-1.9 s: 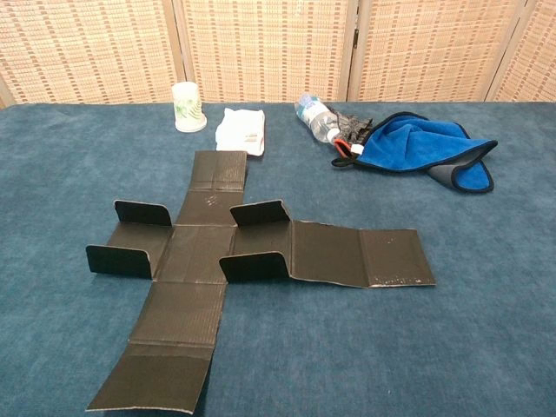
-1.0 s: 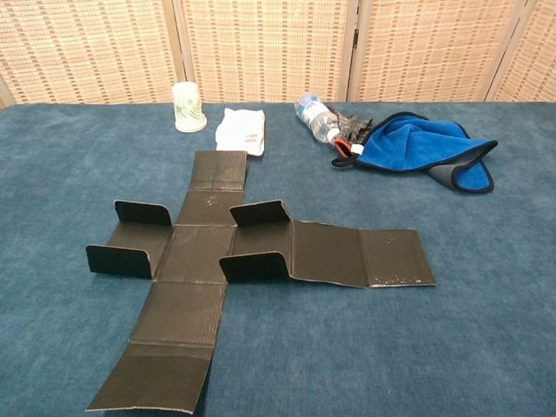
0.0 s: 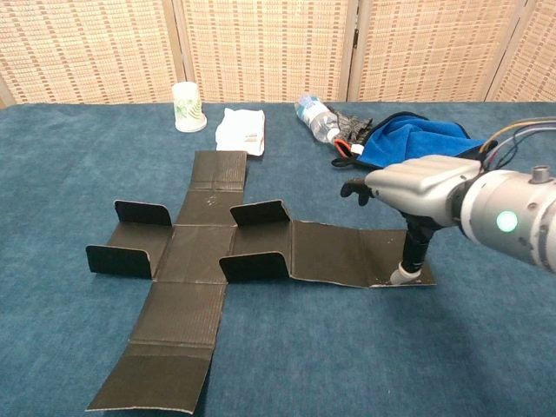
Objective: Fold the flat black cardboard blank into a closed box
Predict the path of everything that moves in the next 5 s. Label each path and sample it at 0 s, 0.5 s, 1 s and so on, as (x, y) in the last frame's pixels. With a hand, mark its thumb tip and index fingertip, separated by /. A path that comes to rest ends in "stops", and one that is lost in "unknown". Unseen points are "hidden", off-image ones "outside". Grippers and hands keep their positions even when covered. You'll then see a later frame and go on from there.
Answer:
black cardboard box blank: (228, 268) (228, 268) (228, 268) (228, 268) (227, 268) (227, 268) (226, 268) (224, 265) (234, 258) (240, 256) (242, 258)
left robot hand: outside outside outside outside outside outside outside outside outside (70, 242)/(123, 157) (105, 254)/(158, 173)
right robot hand: (393, 281)/(343, 194) (368, 285)/(325, 204) (347, 294)/(311, 214) (338, 295)/(306, 215) (332, 295)/(301, 216) (330, 294)/(302, 218) (331, 292)/(302, 219) (327, 281)/(299, 213) (334, 270)/(305, 203) (340, 265)/(309, 198) (344, 266)/(311, 199)

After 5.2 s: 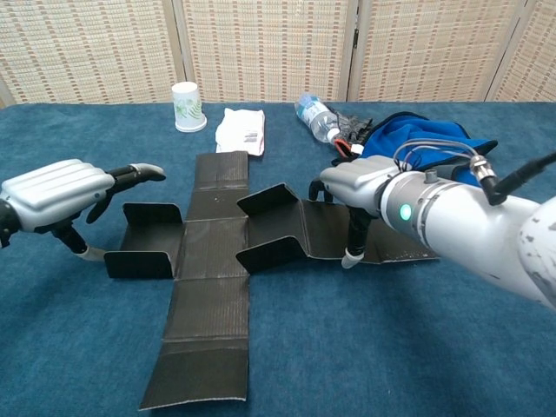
black cardboard box blank: (244, 258) (247, 257) (253, 256) (255, 256) (252, 257) (252, 255) (252, 253) (248, 249) (248, 247) (244, 242) (235, 235)
left robot hand: (113, 257)/(164, 177) (118, 258)/(171, 176) (129, 252)/(177, 167) (150, 246)/(188, 156) (172, 240)/(202, 147) (184, 254)/(214, 162) (187, 265)/(214, 177) (191, 274)/(211, 189) (198, 277)/(208, 201) (202, 271)/(207, 202) (195, 264)/(200, 201)
right robot hand: (346, 266)/(313, 199) (348, 266)/(315, 198) (348, 264)/(315, 197) (343, 260)/(307, 192) (334, 253)/(292, 186) (327, 228)/(261, 173) (315, 208)/(235, 167) (308, 196)/(221, 164) (310, 191)/(221, 163) (304, 183)/(233, 156) (314, 195)/(229, 123)

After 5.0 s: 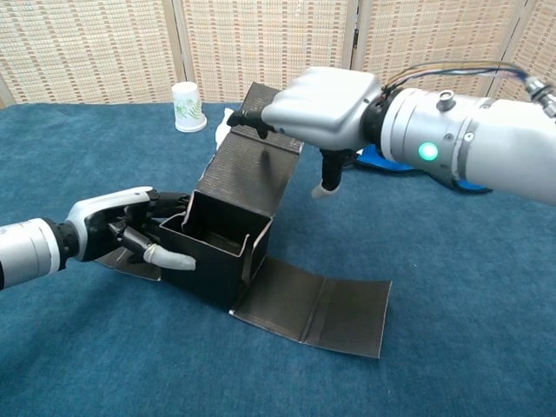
black cardboard box blank: (235, 235) (211, 200) (180, 147) (177, 134) (180, 143) (191, 173) (194, 210) (188, 222) (177, 225) (171, 226) (169, 228)
left robot hand: (195, 264)/(200, 201) (172, 222)/(178, 169) (145, 163)/(149, 139) (152, 141)/(149, 126) (155, 150)/(154, 131) (164, 187)/(168, 152) (175, 229)/(181, 179) (167, 253)/(174, 194) (155, 261)/(162, 199) (152, 267)/(159, 203) (148, 268)/(155, 204)
right robot hand: (314, 195)/(229, 123) (354, 150)/(290, 36) (395, 162)/(354, 39) (336, 187)/(299, 65) (289, 182)/(246, 49) (262, 185)/(213, 57) (259, 213)/(198, 107) (255, 234)/(180, 140) (240, 233)/(165, 139) (228, 230)/(154, 132) (221, 230)/(141, 135)

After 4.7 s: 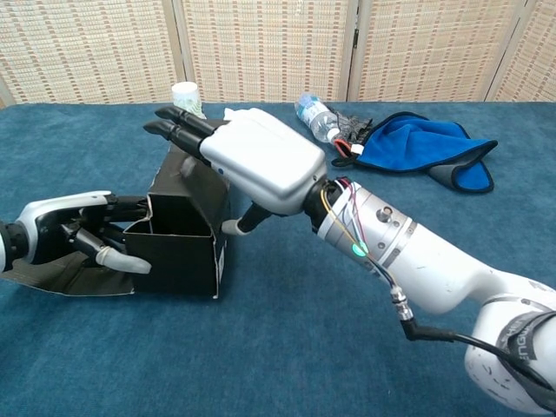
black cardboard box blank: (169, 227) (169, 228) (169, 228) (171, 228) (174, 227) (176, 228) (175, 226) (173, 224) (175, 222) (175, 223) (180, 222)
left robot hand: (149, 268)/(156, 204) (148, 268)/(155, 203) (144, 271)/(154, 203) (147, 275)/(158, 203) (150, 276)/(162, 202) (153, 276)/(165, 200) (153, 277)/(165, 201) (154, 279)/(165, 202) (157, 277)/(168, 202) stops
right robot hand: (222, 227)/(145, 128) (220, 233)/(139, 140) (215, 242)/(135, 163) (219, 248)/(158, 197) (223, 250)/(173, 212) (228, 254)/(186, 222) (224, 257)/(187, 234) (219, 259)/(187, 242) (220, 259)/(189, 243) (225, 253)/(195, 238) (227, 256)/(197, 242)

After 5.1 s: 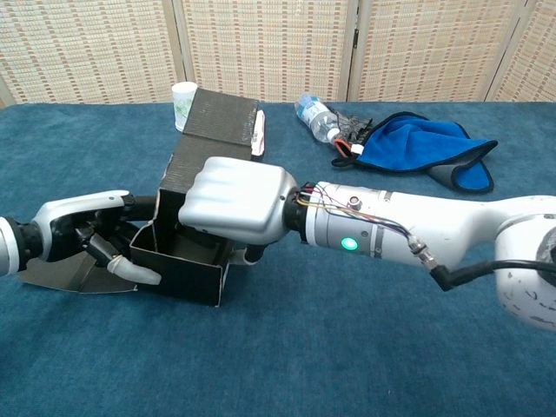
black cardboard box blank: (181, 222) (183, 220) (181, 223) (178, 224) (176, 225) (171, 229) (169, 228) (169, 228) (169, 212) (179, 171) (203, 106)
left robot hand: (160, 280)/(170, 203) (161, 278)/(170, 201) (159, 275)/(168, 197) (150, 281)/(165, 192) (133, 281)/(159, 183) (105, 260)/(144, 164) (70, 232)/(104, 134) (54, 220)/(85, 119) (40, 200)/(60, 99) (22, 176)/(26, 82) (25, 153)/(8, 66)
right robot hand: (228, 257)/(197, 243) (242, 253)/(159, 208) (255, 237)/(165, 153) (289, 229)/(245, 123) (311, 244)/(296, 142) (296, 277)/(285, 179) (252, 287)/(254, 198) (208, 288)/(220, 205) (190, 272)/(211, 196) (197, 220)/(226, 162) (231, 137)/(259, 113)

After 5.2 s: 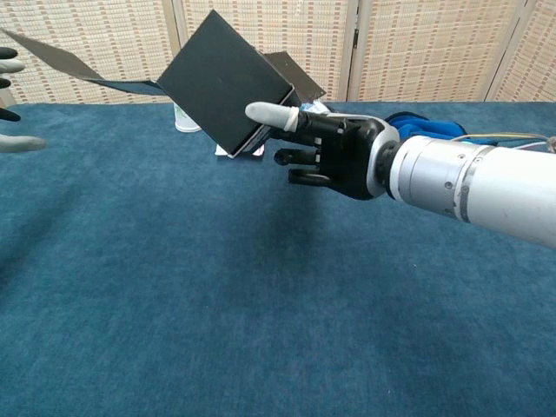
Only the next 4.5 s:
black cardboard box blank: (211, 83) (201, 106) (185, 129) (181, 143) (183, 145) (192, 144) (203, 148) (205, 152) (208, 155) (211, 163)
left robot hand: (44, 143)/(17, 53) (100, 110)/(67, 30) (106, 100)/(80, 9) (112, 108)/(120, 25) (110, 131)/(148, 51) (128, 144)/(174, 57) (148, 134)/(183, 35) (142, 134)/(177, 40) (144, 147)/(190, 71) (153, 160)/(204, 90)
right robot hand: (247, 110)/(268, 101) (230, 145)/(257, 129) (216, 182)/(243, 151) (213, 192)/(238, 155) (217, 194)/(239, 154) (224, 193)/(244, 150) (228, 192)/(248, 150) (231, 191)/(250, 150) (235, 195)/(252, 152) (234, 200)/(251, 156)

